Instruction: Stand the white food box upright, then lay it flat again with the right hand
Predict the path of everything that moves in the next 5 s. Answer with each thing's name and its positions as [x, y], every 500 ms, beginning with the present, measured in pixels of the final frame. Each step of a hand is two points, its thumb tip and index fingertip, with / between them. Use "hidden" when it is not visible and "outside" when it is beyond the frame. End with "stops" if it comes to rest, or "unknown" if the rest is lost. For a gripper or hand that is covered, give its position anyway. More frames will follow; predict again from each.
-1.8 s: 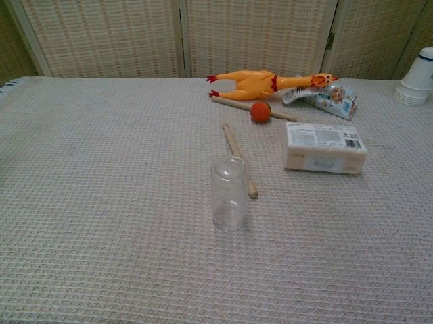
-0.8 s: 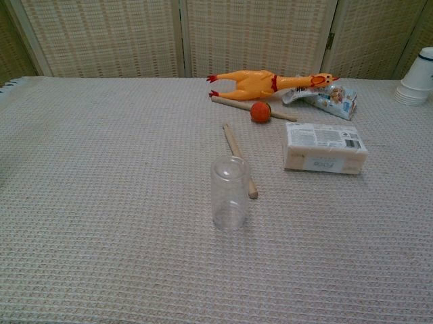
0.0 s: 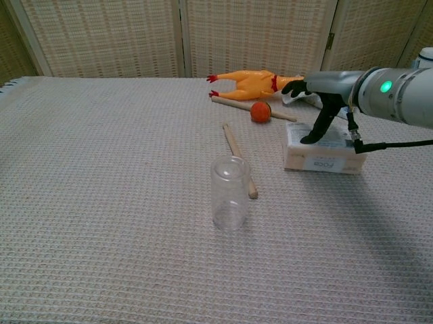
white and peach Face tissue pack: [325, 148] [325, 148] [328, 151] [321, 141] [338, 94] [375, 99] [344, 119] [350, 132] [356, 141] [362, 143] [366, 143]
right robot hand: [301, 141]/[282, 92] [311, 152]/[294, 106] [305, 154]/[293, 122] [300, 138]/[293, 107] [340, 77]/[342, 49] [383, 84]/[385, 54] [349, 105]/[350, 78] [359, 121]/[357, 90] [368, 133]/[363, 99] [381, 142]/[369, 97] [405, 145]/[382, 81]

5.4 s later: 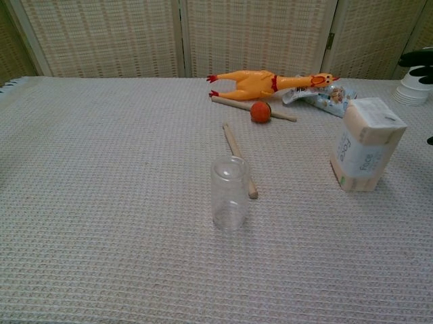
white and peach Face tissue pack: [366, 143] [366, 143] [366, 143] [366, 143] [366, 143] [366, 143] [366, 141] [357, 126] [349, 103] [356, 98] [346, 102]
right robot hand: [428, 141]/[398, 63] [426, 131]/[382, 55] [406, 140]/[360, 84] [389, 143]/[348, 90] [374, 144]/[336, 91] [374, 144]/[340, 98] [370, 138]/[343, 104] [363, 118]/[341, 87] [363, 97]/[350, 63] [379, 95]/[371, 63] [373, 101]/[364, 71]

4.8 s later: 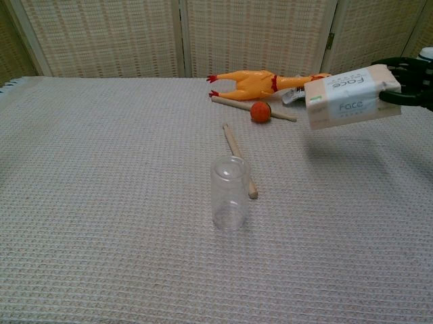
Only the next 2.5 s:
white and peach Face tissue pack: [352, 97] [336, 109] [331, 124] [330, 138] [329, 147] [328, 151]
right robot hand: [380, 96]/[371, 65] [363, 109]/[355, 81] [356, 123]/[349, 96] [354, 137]/[347, 112] [355, 152]/[349, 115] [369, 142]/[360, 86]

